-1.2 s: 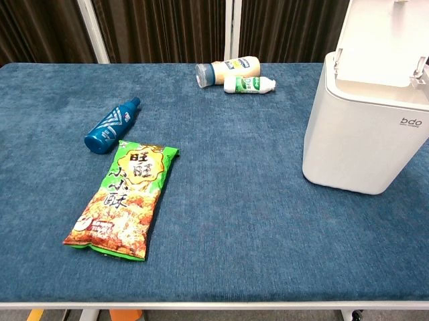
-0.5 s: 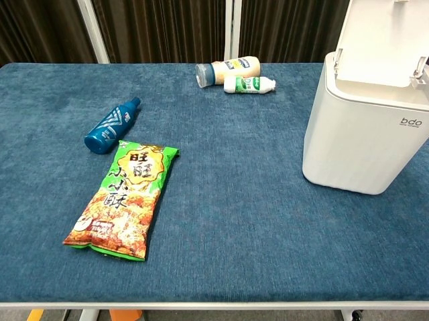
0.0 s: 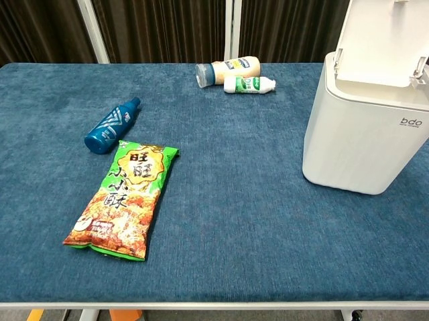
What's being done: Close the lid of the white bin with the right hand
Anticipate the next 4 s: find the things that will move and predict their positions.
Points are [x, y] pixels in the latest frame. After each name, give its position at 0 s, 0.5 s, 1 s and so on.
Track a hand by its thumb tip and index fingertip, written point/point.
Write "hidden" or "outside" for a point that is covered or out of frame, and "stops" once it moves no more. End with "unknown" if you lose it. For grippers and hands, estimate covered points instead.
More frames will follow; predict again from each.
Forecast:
white bin lid: [385, 37] [385, 37] [385, 39] [385, 47] [384, 66] [382, 79] stops
black five-fingered robot hand: outside outside outside outside [390, 56]/[379, 43] [392, 80]/[384, 63] [391, 85]/[385, 66] [391, 86]/[385, 66] outside

